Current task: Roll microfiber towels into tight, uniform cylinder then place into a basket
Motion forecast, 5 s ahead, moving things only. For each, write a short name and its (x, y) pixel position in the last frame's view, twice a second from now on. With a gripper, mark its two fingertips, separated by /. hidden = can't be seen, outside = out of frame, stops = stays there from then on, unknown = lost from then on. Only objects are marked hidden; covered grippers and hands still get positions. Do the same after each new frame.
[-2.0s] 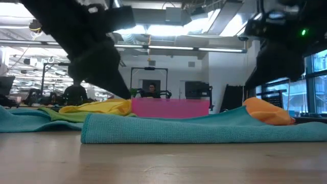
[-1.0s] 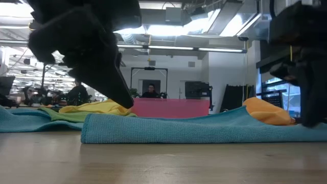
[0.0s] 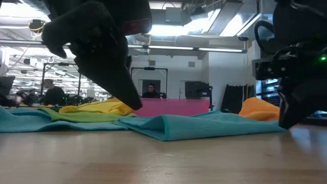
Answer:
teal microfiber towel: (199, 126) (208, 126) (208, 126) (208, 126) (208, 126) (208, 126) (208, 126) (218, 133) (231, 142) (234, 143) (236, 143)
robot's left gripper: (141, 106)/(140, 107) (151, 73)/(152, 71) (158, 70)/(160, 69) (158, 89)/(161, 90) (152, 106)/(155, 109) (148, 121)/(151, 123) (154, 103)/(156, 105) (154, 88)/(157, 90) (153, 89)/(156, 91) (155, 89)/(157, 91) (166, 85)/(170, 85)
robot's right gripper: (285, 129)/(284, 127) (296, 105)/(295, 105) (257, 76)/(256, 76) (279, 111)/(277, 111) (261, 108)/(260, 108) (252, 106)/(252, 106) (202, 74)/(202, 74) (196, 139)/(196, 140) outside (309, 71)/(307, 72) outside

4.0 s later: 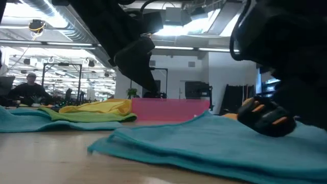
teal microfiber towel: (232, 143) (234, 143) (236, 143) (238, 142) (238, 142) (239, 141) (239, 141) (239, 141) (237, 142) stops
robot's left gripper: (153, 89)/(156, 91) (155, 89)/(158, 91) (169, 84)/(173, 84) (194, 84)/(198, 82) (193, 85)/(197, 83) (189, 89)/(192, 89) (189, 89)/(192, 88) (189, 88)/(192, 88) (189, 88)/(192, 87) (189, 88)/(192, 87) (192, 85)/(195, 84)
robot's right gripper: outside (302, 78)/(300, 79) outside (300, 125)/(300, 125) (270, 111)/(270, 111) (288, 107)/(288, 106) (290, 115)/(290, 115) (280, 131)/(280, 131) (248, 123)/(248, 123) (243, 116)/(243, 116) (266, 94)/(265, 94)

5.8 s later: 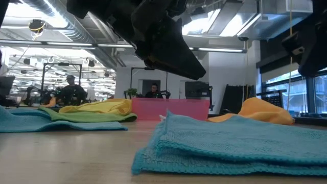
teal microfiber towel: (235, 143) (235, 143) (235, 143) (235, 143) (233, 140) (226, 136) (224, 135) (224, 135) (224, 136) (224, 138) (225, 139)
robot's left gripper: (200, 76)/(203, 74) (200, 77)/(203, 75) (200, 77)/(203, 75) (188, 110)/(191, 112) (169, 118)/(172, 122) (155, 118)/(158, 122) stops
robot's right gripper: outside/(302, 72) outside/(325, 110) outside outside/(311, 114) outside/(290, 112) (316, 127)/(274, 113) outside/(311, 119) outside/(325, 133) outside outside outside

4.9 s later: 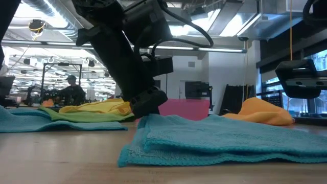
teal microfiber towel: (225, 139) (219, 138) (208, 134) (201, 123) (195, 110) (192, 109) (191, 109) (191, 110) (192, 111) (194, 112) (196, 112)
robot's left gripper: (157, 120)/(160, 124) (157, 103)/(161, 107) (168, 64)/(172, 63) (140, 78)/(124, 80) (141, 114)/(130, 134) (142, 112)/(132, 133) (143, 108)/(134, 129) (149, 113)/(147, 121) (147, 119)/(147, 119) (147, 119)/(147, 119) (153, 117)/(153, 117)
robot's right gripper: outside outside (306, 143)/(305, 142) (269, 84)/(268, 84) (237, 60)/(237, 60) (231, 67)/(231, 67) (232, 71)/(232, 71) (237, 79)/(237, 79) (246, 84)/(246, 84) stops

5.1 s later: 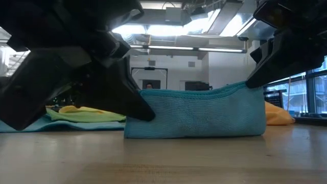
teal microfiber towel: (196, 112) (196, 112) (196, 112) (196, 112) (199, 110) (215, 97) (195, 89) (188, 108) (186, 114) (182, 116) (181, 121)
robot's left gripper: (153, 117)/(153, 117) (149, 116)/(149, 116) (152, 116)/(152, 116) (150, 117)/(150, 117) (151, 116)/(151, 116) (143, 91)/(143, 91) (148, 34)/(148, 34) (147, 80)/(147, 80) (148, 97)/(148, 97) (137, 106)/(137, 106) (139, 104)/(140, 107)
robot's right gripper: (248, 86)/(248, 86) (253, 86)/(252, 86) (253, 87)/(252, 87) (253, 87)/(252, 87) (253, 87)/(253, 87) outside (266, 63)/(265, 64) (231, 89)/(231, 89) (221, 97)/(221, 97) (215, 95)/(215, 95) (216, 95)/(216, 93)

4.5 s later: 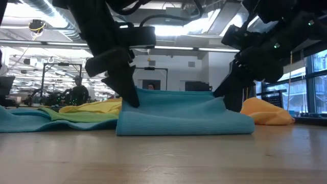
teal microfiber towel: (182, 116) (181, 121) (181, 122) (181, 122) (181, 122) (181, 122) (181, 122) (181, 122) (181, 122) (182, 123) (185, 124)
robot's left gripper: (137, 106)/(137, 106) (139, 104)/(140, 107) (131, 75)/(134, 78) (156, 64)/(160, 62) (166, 61)/(171, 58) (160, 87)/(162, 87) (153, 93)/(152, 101) (144, 132)/(141, 150) (143, 136)/(140, 152) (142, 140)/(140, 151) (146, 138)/(146, 138)
robot's right gripper: (215, 95)/(215, 95) (216, 95)/(216, 93) (214, 85)/(213, 84) (231, 89)/(225, 89) (247, 89)/(237, 90) (260, 95)/(244, 91) (258, 135)/(239, 120) (255, 135)/(237, 120) (253, 134)/(236, 119) (245, 128)/(241, 124) (253, 126)/(253, 126)

